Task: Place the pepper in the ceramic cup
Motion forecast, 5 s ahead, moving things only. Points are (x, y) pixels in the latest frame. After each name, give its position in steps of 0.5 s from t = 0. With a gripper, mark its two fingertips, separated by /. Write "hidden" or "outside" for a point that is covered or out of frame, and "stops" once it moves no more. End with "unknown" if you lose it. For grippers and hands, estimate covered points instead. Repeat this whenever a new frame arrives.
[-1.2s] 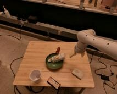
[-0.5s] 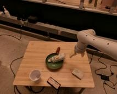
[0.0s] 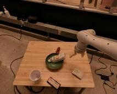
robot's right gripper: (72, 58)/(83, 57) (72, 58)/(83, 57) (72, 58)/(83, 56) (72, 57)/(83, 56) (69, 49)/(79, 49) (69, 47)/(79, 47) (67, 47)/(77, 47) (62, 46)/(72, 46) (57, 46)/(67, 47) (57, 48)/(65, 49) (56, 49)/(65, 50)

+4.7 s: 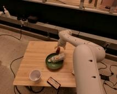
dark red pepper: (58, 50) (58, 50) (58, 50) (57, 50) (52, 47) (47, 43) (42, 46) (42, 46) (38, 52) (35, 58) (33, 63)
robot's right gripper: (56, 49)/(65, 49) (56, 50)/(65, 50) (56, 50)/(63, 50) (58, 49)/(59, 49) (56, 44)/(57, 44) (48, 41)/(48, 41) (43, 43)/(44, 43) (43, 43)/(44, 43) (36, 49)/(37, 49) (35, 55)/(35, 54) (32, 60)/(33, 59)

